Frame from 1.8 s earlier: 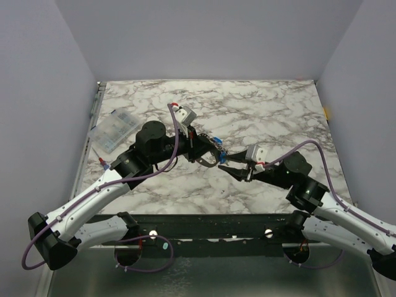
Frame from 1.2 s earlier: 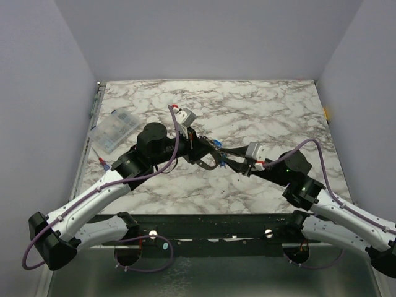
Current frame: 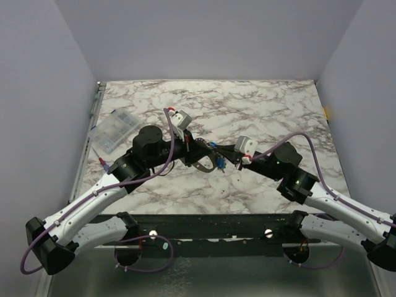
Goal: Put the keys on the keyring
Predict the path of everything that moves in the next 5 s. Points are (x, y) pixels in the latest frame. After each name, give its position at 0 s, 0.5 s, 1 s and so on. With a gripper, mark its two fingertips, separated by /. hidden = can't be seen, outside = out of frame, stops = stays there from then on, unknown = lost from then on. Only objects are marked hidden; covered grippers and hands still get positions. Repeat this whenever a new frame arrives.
metal keyring holder with tagged keys: (209, 156) (207, 155) (205, 164) (205, 180) (209, 185) (213, 184) (218, 184) (218, 184) (221, 184) (223, 185) (219, 181)
robot's left gripper: (211, 150)/(211, 150) (201, 150)/(209, 159) (186, 141)/(195, 155) (215, 171)/(216, 179) (219, 177)/(218, 185) (216, 166)/(218, 182) (217, 175)/(218, 180) (217, 170)/(217, 183) (217, 174)/(217, 177) (216, 177)/(216, 177) (212, 172)/(212, 172)
robot's right gripper: (214, 146)/(215, 146) (214, 149)/(214, 149) (212, 156)/(212, 156) (211, 173)/(211, 173) (216, 178)/(216, 178) (217, 181)/(217, 181) (217, 180)/(217, 179) (217, 178)/(217, 178) (217, 178)/(217, 178) (215, 178)/(215, 178) (212, 179)/(212, 172)

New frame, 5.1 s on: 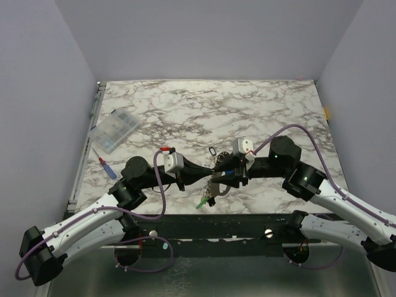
metal keyring holder with tagged keys: (218, 179) (214, 175) (209, 182) (206, 198) (210, 201) (210, 201) (210, 201) (210, 200) (211, 199) (212, 197) (213, 197)
robot's left gripper: (212, 172)/(212, 172) (212, 171)/(212, 171) (211, 171)/(211, 171) (210, 164)/(210, 164) (206, 169)/(215, 183) (212, 188)/(218, 199) (219, 194)/(229, 204) (214, 192)/(223, 199) (211, 196)/(221, 203) (215, 198)/(220, 201) (216, 196)/(220, 198)
robot's right gripper: (212, 180)/(212, 170) (214, 178)/(215, 163) (218, 175)/(219, 163) (216, 181)/(218, 170) (226, 173)/(239, 171) (245, 162)/(259, 166) (243, 164)/(256, 167) stops

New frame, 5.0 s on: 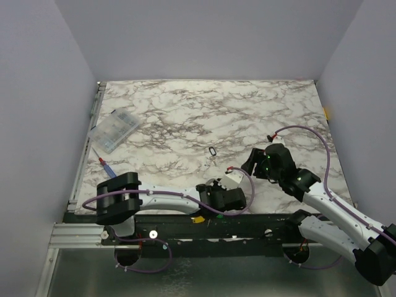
metal keyring holder with tagged keys: (213, 197) (202, 169) (203, 159) (210, 157) (214, 159) (217, 161) (216, 160) (216, 158) stops
robot's left gripper: (216, 196)/(220, 198) (204, 168)/(209, 169) (204, 152)/(207, 152) (208, 149)/(209, 150) (214, 152)/(213, 152) (216, 154)/(215, 153) (215, 151)/(214, 151) (215, 151)/(213, 150) (214, 149)/(212, 149) (212, 146)/(210, 146) (213, 147)/(210, 147)
robot's right gripper: (243, 166)/(256, 168) (236, 159)/(247, 157) (226, 166)/(230, 157) (221, 163)/(222, 155) (215, 169)/(215, 162) (217, 161)/(218, 156) (215, 161)/(217, 152) (215, 157)/(217, 148) (212, 152)/(213, 147) (207, 148)/(207, 147) (208, 148)/(208, 148)

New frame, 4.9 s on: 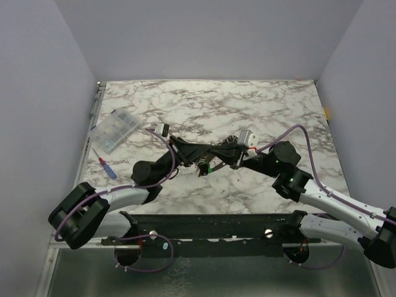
metal keyring holder with tagged keys: (218, 155) (212, 156) (213, 164) (215, 163) (222, 170) (217, 177) (217, 179) (218, 181) (217, 178) (221, 175) (218, 174)
robot's left gripper: (212, 146)/(210, 145) (209, 149)/(205, 153) (204, 144)/(208, 151) (200, 152)/(204, 159) (203, 167)/(205, 174) (212, 171)/(212, 175) (217, 173)/(217, 179) (218, 170)/(218, 179) (219, 169)/(219, 174) (219, 168)/(220, 172) (219, 170)/(219, 170)
robot's right gripper: (208, 147)/(208, 147) (211, 151)/(211, 150) (213, 158)/(213, 158) (216, 156)/(216, 155) (224, 164)/(225, 164) (221, 170)/(221, 169) (219, 172)/(219, 172) (218, 173)/(218, 173) (218, 172)/(218, 172) (217, 169)/(217, 168) (217, 168)/(217, 168)

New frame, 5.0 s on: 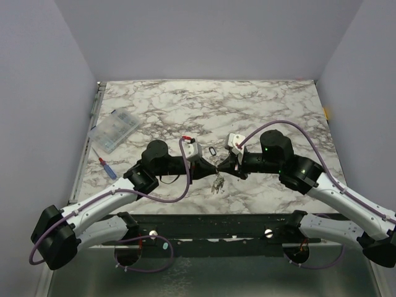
metal keyring holder with tagged keys: (218, 174) (215, 169) (217, 170) (213, 164) (213, 164) (214, 167) (214, 163) (217, 173) (224, 197) (225, 202) (225, 202)
robot's left gripper: (219, 170)/(219, 170) (216, 167)/(216, 167) (213, 167)/(213, 167) (212, 166)/(212, 166) (212, 165)/(212, 165) (212, 165)/(212, 165) (212, 165)/(212, 165) (208, 161)/(210, 167) (207, 160)/(208, 166) (210, 180)/(212, 190) (228, 202)/(228, 210)
robot's right gripper: (217, 168)/(217, 168) (213, 168)/(215, 159) (215, 168)/(217, 161) (215, 171)/(216, 166) (216, 170)/(217, 164) (213, 169)/(213, 163) (211, 165)/(211, 163) (211, 164)/(211, 164) (211, 166)/(211, 166) (228, 152)/(241, 146) (247, 144)/(266, 144)

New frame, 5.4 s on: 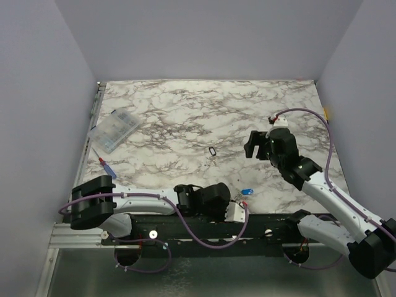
metal keyring holder with tagged keys: (225, 202) (226, 200) (224, 194) stops
robot's left gripper: (227, 213)/(226, 218) (225, 210)/(225, 215) (224, 200)/(224, 205) (218, 185)/(220, 193) (224, 185)/(225, 191) (226, 187)/(227, 195) (218, 190)/(220, 198) (214, 176)/(216, 182) (223, 186)/(221, 193) (228, 200)/(226, 204) (227, 201)/(225, 205)

